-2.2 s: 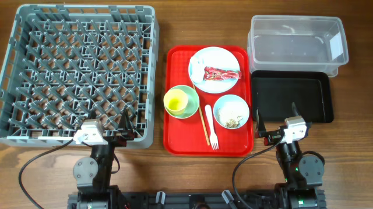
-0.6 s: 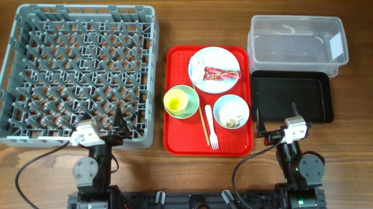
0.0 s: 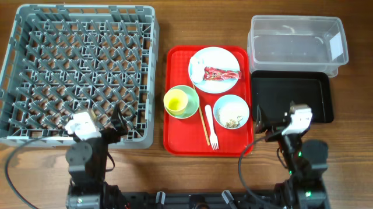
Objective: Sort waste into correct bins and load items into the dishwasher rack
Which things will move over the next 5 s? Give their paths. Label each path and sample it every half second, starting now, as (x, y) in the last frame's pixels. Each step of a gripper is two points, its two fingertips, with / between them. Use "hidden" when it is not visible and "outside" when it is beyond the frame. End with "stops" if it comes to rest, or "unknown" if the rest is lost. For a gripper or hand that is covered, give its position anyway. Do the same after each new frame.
crumpled white napkin: (197, 69) (197, 69) (197, 69) (197, 68) (201, 59) (249, 55) (280, 59) stops
red wrapper: (222, 74) (222, 74) (222, 74) (222, 74) hidden (221, 75) (221, 75) (221, 76) (221, 77) (228, 75) (253, 60)
robot's left gripper: (87, 112)/(117, 106) (86, 100)/(117, 92) (88, 101)/(119, 93) (88, 101)/(119, 93) (89, 101)/(119, 93) (89, 101)/(119, 93) (89, 101)/(119, 93) stops
robot's right gripper: (259, 105)/(290, 102) (250, 81)/(279, 77) (221, 59)/(249, 54) (193, 68)/(213, 67) (200, 76)/(200, 76) (265, 30)/(273, 33) (218, 55)/(237, 42) (210, 86)/(223, 71) (216, 83)/(225, 75) (222, 82)/(222, 82) (284, 25)/(290, 27)

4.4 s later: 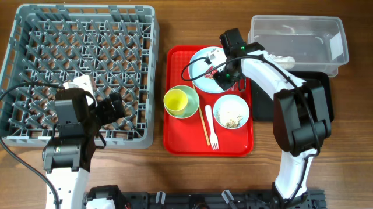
red wrapper: (223, 78) (248, 63) (273, 48) stops
light blue bowl: (231, 111) (231, 111) (231, 111) (231, 111) (231, 111) (232, 102) (266, 87) (265, 88) (274, 86) (282, 85) (288, 76)
rice and food scraps: (231, 116) (231, 116) (231, 116) (231, 116) (231, 116) (233, 107) (268, 91) hidden hidden hidden (288, 102)
robot's right gripper: (222, 82)/(222, 82) (272, 28)/(272, 28) (265, 30)/(293, 39) (212, 94)/(233, 93) (213, 112)/(214, 112) (217, 96)/(217, 96) (256, 79)/(257, 79) (268, 77)/(268, 77) (301, 70)/(301, 70) (315, 71)/(315, 71) (289, 81)/(289, 81)

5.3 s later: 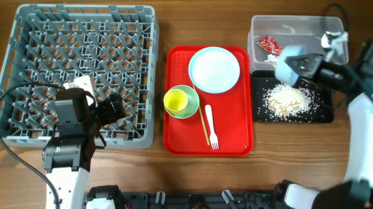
light blue bowl: (290, 65) (210, 69) stops
yellow cup: (176, 101) (176, 101) (176, 101) (176, 101) (178, 102) (209, 56) (191, 57) (187, 60) (184, 64) (183, 64) (187, 62)
light green bowl: (182, 102) (182, 102) (182, 102) (182, 102) (179, 109) (182, 107) stops
robot's left gripper: (90, 105)/(119, 97) (90, 105)/(119, 97) (90, 105)/(119, 97) (90, 105)/(119, 97) (90, 105)/(119, 97) (113, 77)/(138, 75) (159, 56)/(167, 63) (175, 57)/(178, 69) (180, 61)/(182, 72) stops
robot's right gripper: (285, 60)/(285, 60) (204, 68)/(204, 68) (198, 84)/(206, 80) (186, 92)/(196, 87) (186, 100)/(186, 100) (219, 56)/(219, 56) (197, 58)/(198, 58) (195, 62)/(195, 62) (192, 64)/(192, 65) (190, 66)/(190, 66) (194, 64)/(194, 64)

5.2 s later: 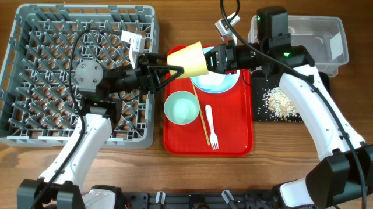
yellow cup: (188, 60) (190, 61) (137, 65) (94, 85) (96, 105) hidden hidden (96, 105) stops
light green bowl: (182, 107) (182, 107) (182, 107) (182, 107) (182, 107) (182, 107) (182, 105) (183, 102) (149, 75) (116, 52) (106, 55)
robot's left gripper: (180, 62)/(182, 71) (181, 66)/(183, 72) (125, 78)/(133, 74) (80, 104)/(93, 96) (86, 116)/(103, 106) (93, 83)/(121, 72) (177, 96)/(200, 100) (198, 111)/(198, 111) (163, 58)/(163, 58) (123, 43)/(123, 43) (104, 54)/(104, 48)
robot's right gripper: (194, 64)/(194, 64) (194, 62)/(195, 64) (205, 62)/(214, 65) (263, 69)/(277, 71) (265, 69)/(284, 72) (260, 68)/(291, 74) (279, 65)/(308, 77) stops

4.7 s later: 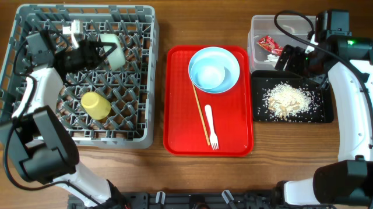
light blue bowl: (209, 73) (209, 73) (209, 73) (209, 73) (209, 73) (209, 73) (208, 72) (178, 50) (136, 25) (129, 37) (116, 48)
light green bowl: (113, 51) (100, 59) (99, 67) stops
robot's left gripper: (116, 46)/(116, 46) (94, 60)/(92, 52) (78, 73)/(77, 56) (93, 52)/(110, 41) (194, 62)/(219, 68) (211, 67)/(236, 76) (223, 80)/(223, 80) (213, 48)/(213, 48) (138, 19)/(138, 19) (128, 28)/(128, 28) (106, 38)/(106, 29)
robot's right gripper: (279, 66)/(308, 79) (279, 67)/(308, 80) (279, 67)/(308, 80) (286, 68)/(316, 82) (294, 68)/(322, 84) (293, 68)/(322, 84) (293, 69)/(322, 85) (293, 70)/(322, 85) stops

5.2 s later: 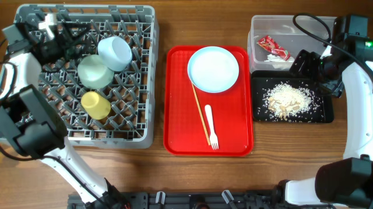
wooden chopstick: (200, 113) (200, 113) (200, 113) (198, 113) (196, 112) (194, 112) (173, 89) (141, 60) (148, 58) (148, 60) (149, 61)
robot's left gripper: (92, 42)/(91, 28) (80, 37)/(90, 21) (173, 73)/(201, 71) (178, 112)/(202, 110) (184, 111)/(201, 110) (194, 111)/(194, 111) (178, 83)/(178, 83) (138, 58)/(138, 58) (136, 59)/(151, 61) (201, 103)/(219, 105) (210, 129)/(224, 131)

